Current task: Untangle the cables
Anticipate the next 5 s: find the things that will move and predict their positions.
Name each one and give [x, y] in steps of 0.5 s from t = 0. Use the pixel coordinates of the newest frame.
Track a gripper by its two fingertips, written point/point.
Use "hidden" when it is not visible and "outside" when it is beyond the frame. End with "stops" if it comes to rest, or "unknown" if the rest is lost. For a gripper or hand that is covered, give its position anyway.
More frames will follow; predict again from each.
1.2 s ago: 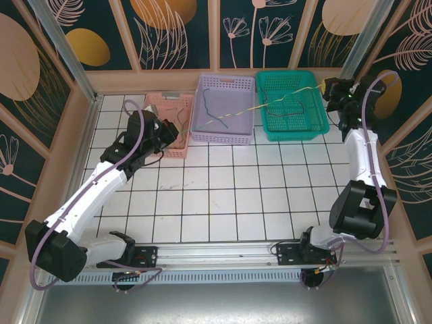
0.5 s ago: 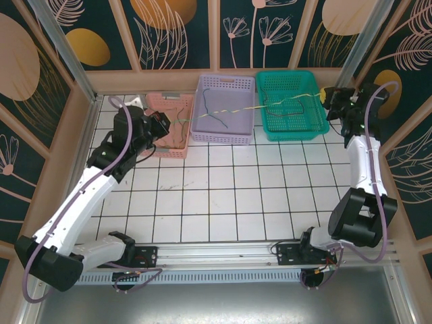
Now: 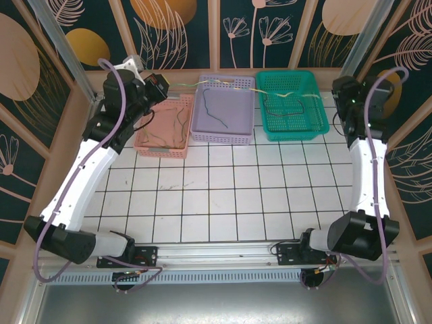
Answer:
yellow-green striped cable: [243, 88] [219, 100] [211, 97] [211, 95] [214, 92] [225, 98] [243, 111] [238, 105] [234, 104] [231, 105] [230, 102]
robot's left gripper: [163, 79]/[163, 79] [151, 79]/[151, 79] [157, 85]/[157, 85] [166, 85]/[166, 84] [166, 84]/[166, 83] [188, 111]/[188, 111] [182, 126]/[184, 117] [145, 70]/[155, 64] [211, 99]/[221, 103] [219, 109]/[225, 113] [221, 107]/[221, 108]
robot's right gripper: [338, 82]/[342, 97] [347, 76]/[361, 93] [265, 94]/[285, 91] [223, 113]/[238, 99] [223, 103]/[224, 103] [243, 99]/[243, 99] [245, 84]/[245, 84] [252, 91]/[252, 90] [232, 105]/[232, 104] [227, 108]/[227, 108] [226, 115]/[233, 109]

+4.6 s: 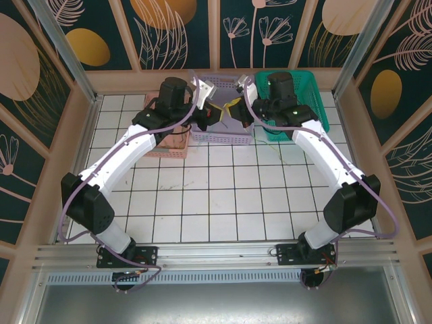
yellow-green striped cable: [231, 105] [229, 101] [225, 101] [217, 116] [198, 102] [179, 99] [164, 110] [160, 113] [158, 115] stops
robot's left gripper: [222, 111]/[222, 112] [221, 107]/[221, 107] [220, 108]/[220, 108] [219, 112]/[219, 112] [175, 93]/[175, 93] [139, 79]/[140, 79] [144, 91]/[144, 91] [154, 104]/[154, 104] [143, 100]/[159, 95] [124, 111]/[146, 98] [104, 169]/[127, 159]
robot's right gripper: [227, 108]/[227, 108] [227, 122]/[234, 116] [235, 107]/[236, 107] [231, 96]/[232, 97] [231, 82]/[241, 88] [247, 95]/[257, 101] [244, 102]/[254, 108] [247, 106]/[257, 112] [247, 108]/[257, 114] [275, 108]/[297, 119] [299, 151]/[323, 158]

